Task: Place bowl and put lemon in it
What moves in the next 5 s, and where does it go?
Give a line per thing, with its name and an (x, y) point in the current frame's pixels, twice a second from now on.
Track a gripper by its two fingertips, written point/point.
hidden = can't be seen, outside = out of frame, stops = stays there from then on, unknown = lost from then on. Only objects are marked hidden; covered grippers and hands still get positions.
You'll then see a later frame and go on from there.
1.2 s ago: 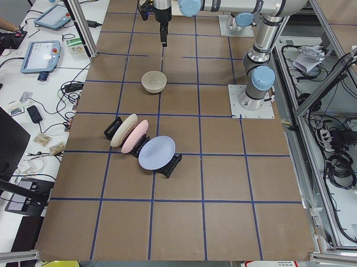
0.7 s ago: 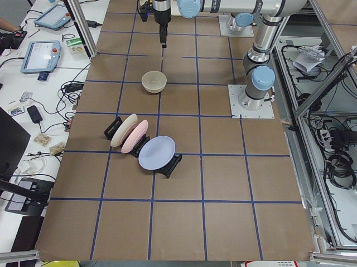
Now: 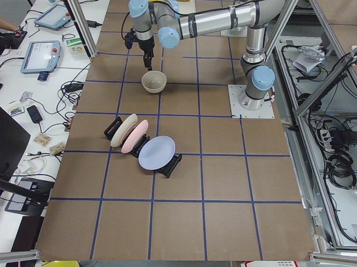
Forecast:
cream bowl: (154, 82) (154, 82) (154, 82) (154, 82) (153, 80) (156, 70) (158, 57) (160, 49) (161, 50) stops
right gripper: (150, 71)/(148, 66) (151, 78)/(149, 74) (152, 85)/(151, 82) (153, 92)/(153, 90) (152, 92)/(152, 90) (155, 80)/(155, 78) (158, 67)/(158, 65) (160, 58)/(160, 56) (159, 57)/(158, 54) (157, 56)/(156, 53) (158, 54)/(156, 50)

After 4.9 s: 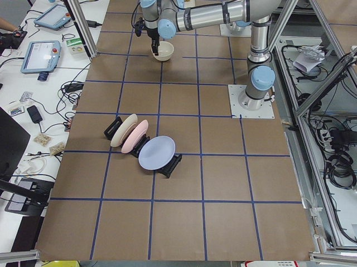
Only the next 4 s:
yellow lemon: hidden hidden (156, 36) (159, 44) (160, 47) (161, 50) stops
right gripper: (156, 56)/(155, 52) (162, 50)/(161, 46) (166, 47)/(165, 43) stops
left gripper: outside outside (156, 38)/(156, 34) (158, 46)/(159, 41) (160, 50)/(160, 45) (161, 53)/(161, 48) (160, 53)/(161, 48) outside outside

